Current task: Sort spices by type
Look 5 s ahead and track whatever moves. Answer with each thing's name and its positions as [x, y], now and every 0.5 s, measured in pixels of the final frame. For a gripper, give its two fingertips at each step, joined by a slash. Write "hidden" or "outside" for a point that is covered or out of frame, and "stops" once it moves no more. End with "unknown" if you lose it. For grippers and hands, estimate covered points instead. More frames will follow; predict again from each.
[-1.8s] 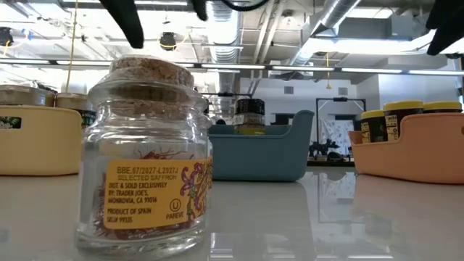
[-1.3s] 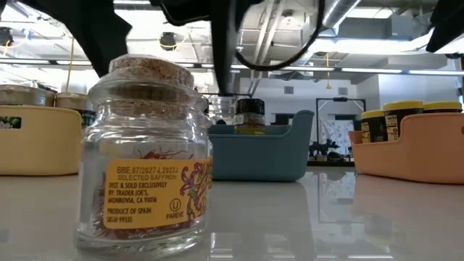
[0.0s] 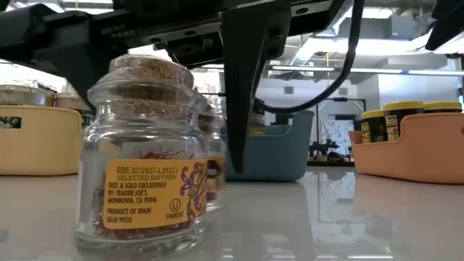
small corked glass saffron jar: [194, 154] [204, 154] [213, 75] [220, 26] [222, 86] [220, 114] hidden hidden hidden hidden hidden
robot's left gripper: [144, 193]/[226, 184] [160, 188]/[219, 182] [191, 48]/[226, 35] [210, 41]/[224, 34] [216, 101]/[225, 97] [214, 126]/[221, 123] [214, 149]/[222, 148] [216, 150]/[225, 149] [218, 149]/[227, 148] [217, 150]/[229, 148] [216, 134]/[230, 131]
robot's right gripper: [435, 17]/[427, 48] [435, 14]/[426, 47] [435, 12]/[426, 46] [409, 21]/[414, 51] [361, 45]/[389, 66] [334, 53]/[366, 72] [330, 54]/[362, 72] stops

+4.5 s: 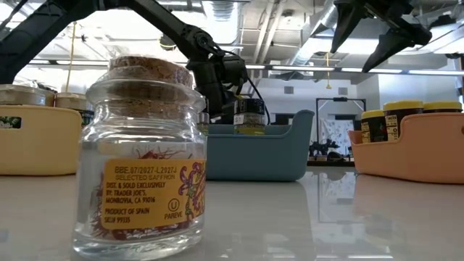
robot's left gripper: [217, 150]/[229, 148] [216, 134]/[230, 131] [196, 97]/[207, 97] [151, 105]/[160, 110] [140, 120]/[149, 126] [145, 115]/[155, 120] [154, 119]/[166, 121] [146, 128]/[161, 130] [143, 133]/[159, 136] [144, 133]/[160, 135] [144, 133]/[156, 135]

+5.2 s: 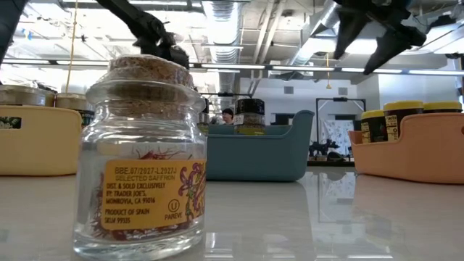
dark spice jar with yellow lid: hidden hidden [212, 20] [214, 28] [215, 35] [219, 38] [223, 39] [227, 39] [231, 44] [244, 45] [299, 49]
robot's left gripper: [141, 125]/[153, 127] [159, 76]/[173, 73] [195, 16]/outside [196, 21]/outside [205, 31]/[226, 13] [200, 38]/[220, 21] [203, 39]/[222, 22] [213, 38]/[232, 20] [213, 38]/[232, 20] [210, 37]/[233, 12] [159, 21]/[176, 10]
robot's right gripper: [334, 59]/[363, 74] [386, 63]/[404, 81] [381, 4]/[367, 46] outside/[308, 27] [243, 15]/[251, 44] [208, 22]/[223, 53] [210, 45]/[226, 66] [211, 45]/[225, 64] [213, 49]/[224, 63] [230, 54]/[239, 66] [289, 56]/[298, 67]

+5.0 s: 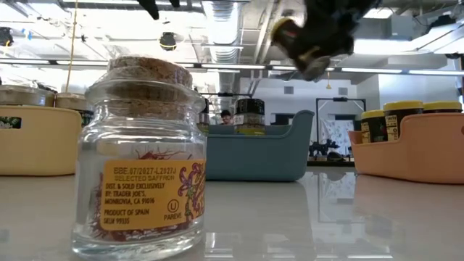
dark spice jar with yellow lid: [299, 49] [336, 12] hidden hidden hidden hidden hidden hidden hidden hidden [233, 1]
robot's left gripper: [159, 21]/[176, 10] [198, 31]/[205, 3] outside outside outside outside outside outside outside outside [235, 15]/outside
robot's right gripper: [289, 56]/[298, 67] [323, 21]/[331, 37] outside/[261, 3] outside outside outside outside outside outside outside outside/[262, 6]

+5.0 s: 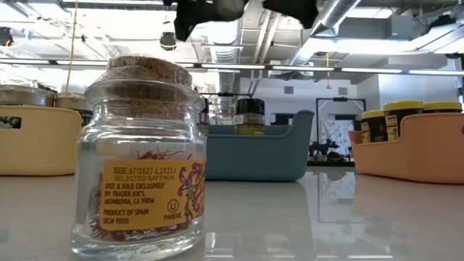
dark spice jar with yellow lid: [233, 1] [228, 13] [224, 22] [224, 21] [225, 21] [226, 20] [226, 21] [240, 26] [297, 30] [389, 34] [454, 49]
robot's left gripper: [235, 15]/outside [220, 41]/[219, 20] [211, 53]/[209, 36] [210, 55]/[208, 38] [209, 55]/[208, 38] [213, 51]/[212, 33] [213, 53]/[214, 33] [213, 60]/[221, 34] [208, 36]/[210, 13] [204, 27]/[205, 4] [204, 28]/[205, 4]
robot's right gripper: outside/[262, 6] outside/[265, 20] outside/[257, 26] outside/[235, 29] outside/[237, 27] outside/[236, 21] outside/[235, 21] [239, 4]/[242, 26] [292, 3]/[295, 26] [391, 10]/[394, 31] [455, 22]/[458, 35]

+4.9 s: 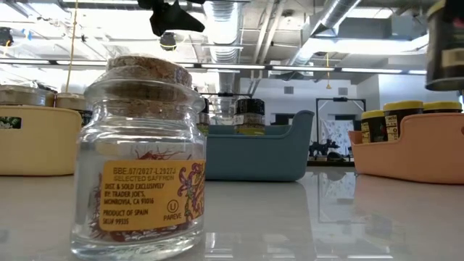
dark spice jar with yellow lid: [451, 44] [463, 73] [463, 109] [463, 134] stops
robot's left gripper: [204, 28]/[205, 4] [204, 28]/[205, 4] [204, 28]/[205, 4] [204, 29]/[205, 3] [204, 29]/[205, 4] [204, 29]/[205, 4] [203, 29]/[205, 4] [203, 29]/[205, 4] [203, 29]/[205, 4] [203, 30]/[204, 6] [200, 35]/[200, 13]
robot's right gripper: [447, 20]/[450, 35] outside outside outside outside outside outside [447, 49]/[456, 75] outside/[342, 30] [360, 49]/[306, 75] [242, 59]/[224, 86]

